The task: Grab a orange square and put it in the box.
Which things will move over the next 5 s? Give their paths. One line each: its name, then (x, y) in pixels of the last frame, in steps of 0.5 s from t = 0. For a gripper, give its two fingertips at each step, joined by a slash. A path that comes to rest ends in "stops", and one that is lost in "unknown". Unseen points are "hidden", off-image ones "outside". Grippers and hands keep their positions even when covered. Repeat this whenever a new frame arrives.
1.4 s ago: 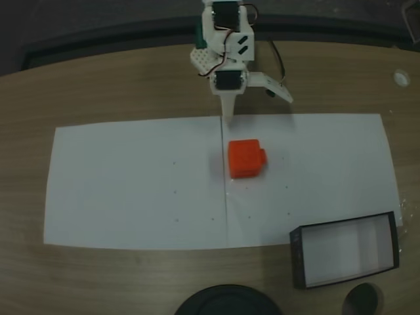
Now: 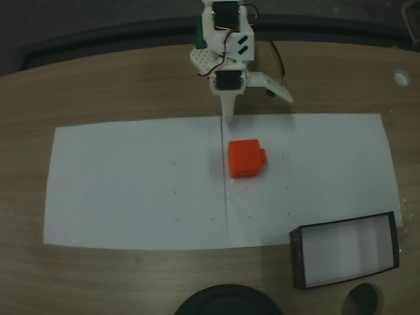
orange cube: (246, 158) (246, 158) (246, 158) (246, 158) (246, 158) (262, 178) (361, 198) (381, 215) (375, 231) (373, 238) (373, 238)
gripper: (229, 133)/(229, 133) (230, 126)/(231, 131) (272, 127)/(268, 117) (252, 152)/(254, 119) (254, 163)/(254, 130) (270, 189)/(266, 173) (399, 196)/(382, 191) (395, 237)/(381, 228) (390, 240)/(368, 220) (350, 194)/(350, 193) outside

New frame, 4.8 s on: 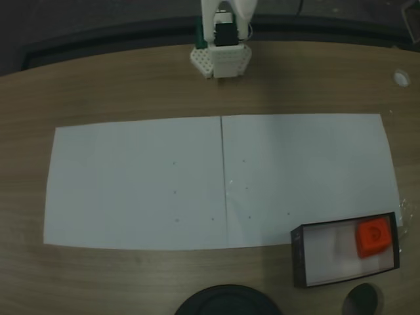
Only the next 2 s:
gripper: outside outside outside (208, 85)/(208, 85) (213, 138)/(213, 138)

